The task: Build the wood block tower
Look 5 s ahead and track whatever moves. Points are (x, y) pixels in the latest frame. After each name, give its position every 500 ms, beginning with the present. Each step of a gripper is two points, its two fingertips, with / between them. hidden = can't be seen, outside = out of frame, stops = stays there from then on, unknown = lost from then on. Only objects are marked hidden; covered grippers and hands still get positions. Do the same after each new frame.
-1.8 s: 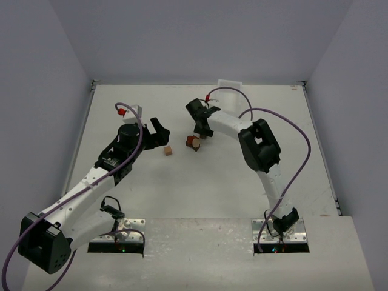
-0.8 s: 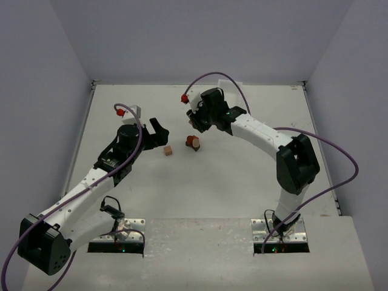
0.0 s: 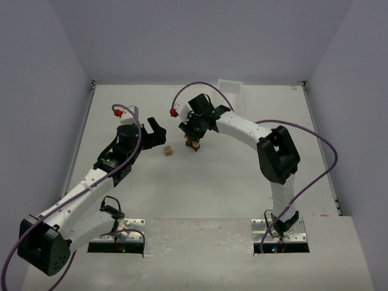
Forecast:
robot's left gripper: (145, 133)/(164, 130) (143, 133)/(163, 130) (143, 134)/(163, 130) (143, 134)/(163, 130) (143, 134)/(163, 130) (143, 134)/(163, 130) (143, 134)/(163, 130) (143, 134)/(163, 130) (144, 136)/(163, 131) (154, 148)/(173, 142) (161, 151)/(175, 146)
robot's right gripper: (190, 139)/(192, 136) (191, 138)/(193, 134) (191, 140)/(194, 137) (191, 140)/(193, 136) (189, 141)/(194, 136) (188, 144)/(195, 136) (188, 143)/(196, 136) (189, 146)/(197, 138) (191, 143)/(200, 135) (207, 136)/(227, 128) (232, 161)/(252, 158)

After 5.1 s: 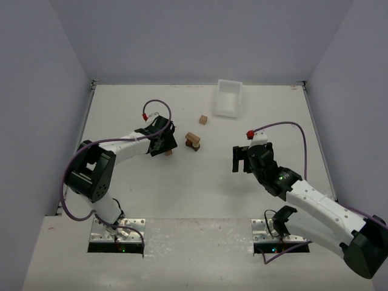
small wooden cube: (168, 150) hidden hidden hidden hidden hidden hidden (192, 135) stops
robot's left gripper: (162, 151)/(173, 147) (163, 150)/(169, 148) (166, 145)/(170, 144) (201, 117)/(203, 122) (198, 129)/(196, 134) (196, 134)/(194, 138) stops
robot's right gripper: (233, 159)/(254, 158) (236, 159)/(258, 158) (239, 157)/(260, 157) (240, 157)/(261, 157) (245, 159)/(267, 159) (247, 161)/(269, 161) stops

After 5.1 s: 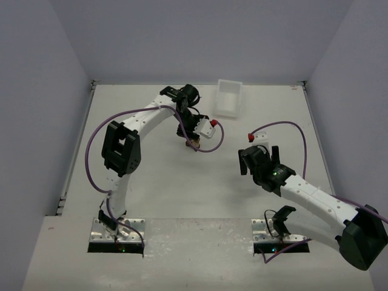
robot's left gripper: (198, 130)/(193, 139) (200, 127)/(193, 140) (201, 127)/(195, 140) (201, 125)/(194, 139) (201, 124)/(194, 139) (202, 118)/(195, 138) (185, 92)/(201, 110) (136, 122)/(156, 116) (129, 136)/(147, 127) (126, 138)/(143, 127) (126, 138)/(144, 127)
robot's right gripper: (246, 164)/(268, 163) (246, 163)/(268, 163) (246, 163)/(268, 162) (246, 163)/(268, 162) (246, 163)/(268, 162) (244, 163)/(266, 162) (233, 148)/(253, 149) (216, 133)/(236, 137) (194, 118)/(212, 123) (194, 114)/(209, 119) (204, 117)/(209, 119)

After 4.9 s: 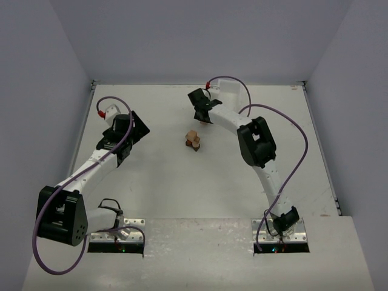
robot's left gripper: (126, 138)/(144, 127) (127, 138)/(144, 127) (129, 138)/(147, 129) (134, 136)/(152, 129) (135, 136)/(154, 130) (131, 136)/(150, 129) stops
robot's right gripper: (201, 116)/(209, 118) (204, 120)/(209, 121) (213, 124)/(218, 124) (206, 129)/(210, 126) (195, 122)/(198, 118) (188, 133)/(190, 129) stops

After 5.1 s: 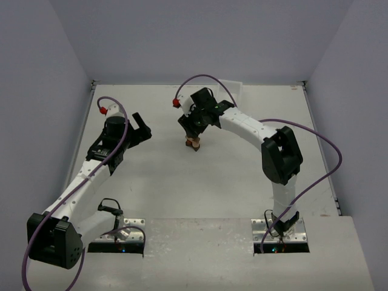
robot's right gripper: (188, 136)/(194, 129) (188, 139)/(196, 130) (189, 138)/(196, 131) (190, 139)/(197, 132) (190, 138)/(196, 131) (190, 138)/(196, 133) (191, 138)/(196, 133) (192, 139)/(196, 134) (191, 138)/(198, 131) (194, 138)/(210, 124) (207, 144)/(226, 136)

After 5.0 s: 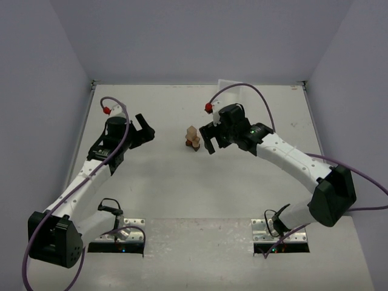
robot's left gripper: (134, 137)/(153, 131) (138, 133)/(157, 128) (164, 115)/(182, 111) (162, 126)/(181, 122) (162, 128)/(181, 123) (164, 128)/(183, 123) (163, 127)/(182, 123) (163, 127)/(182, 123) (161, 130)/(180, 125) (160, 135)/(179, 130) (158, 136)/(177, 131)
robot's right gripper: (205, 145)/(223, 136) (221, 133)/(240, 129) (212, 125)/(228, 120) (215, 129)/(231, 123) (219, 139)/(235, 132) (222, 134)/(239, 128) (221, 136)/(239, 130) (221, 136)/(238, 131) (217, 139)/(234, 131) (203, 146)/(218, 135) (194, 147)/(209, 134)

